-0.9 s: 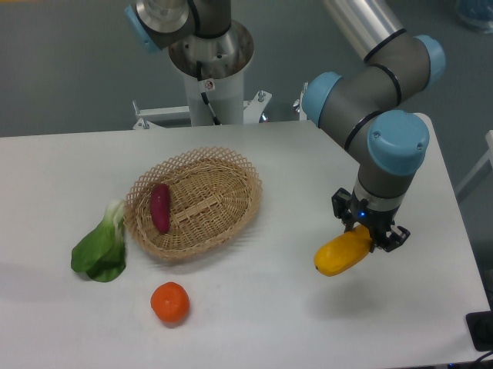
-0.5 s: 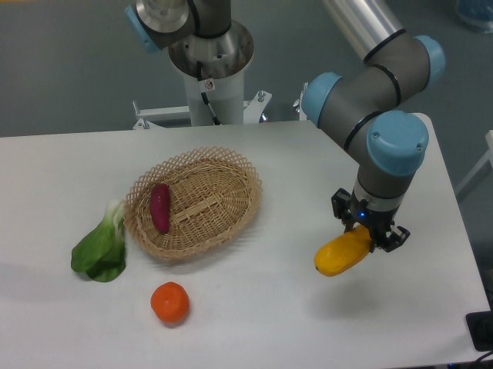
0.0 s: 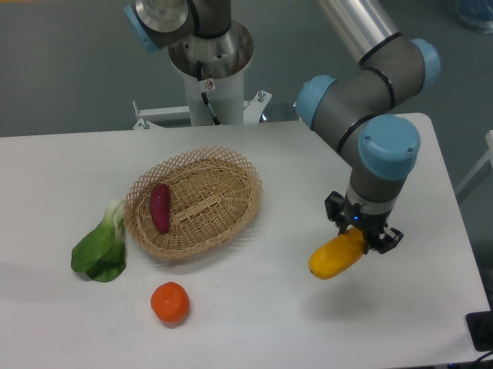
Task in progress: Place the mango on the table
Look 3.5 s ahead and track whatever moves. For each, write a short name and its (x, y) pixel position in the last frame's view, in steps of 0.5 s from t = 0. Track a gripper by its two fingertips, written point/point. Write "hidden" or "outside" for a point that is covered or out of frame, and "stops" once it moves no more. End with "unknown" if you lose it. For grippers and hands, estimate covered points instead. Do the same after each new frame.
yellow mango: (337, 254) (305, 277) (270, 288) (258, 292) stops
gripper: (363, 246)/(349, 236) (328, 270)/(314, 261) (296, 280)/(283, 272) (282, 287)/(261, 271) (294, 294)/(259, 269) (323, 293)/(284, 270) (353, 269)/(312, 243) (375, 249)/(336, 221)

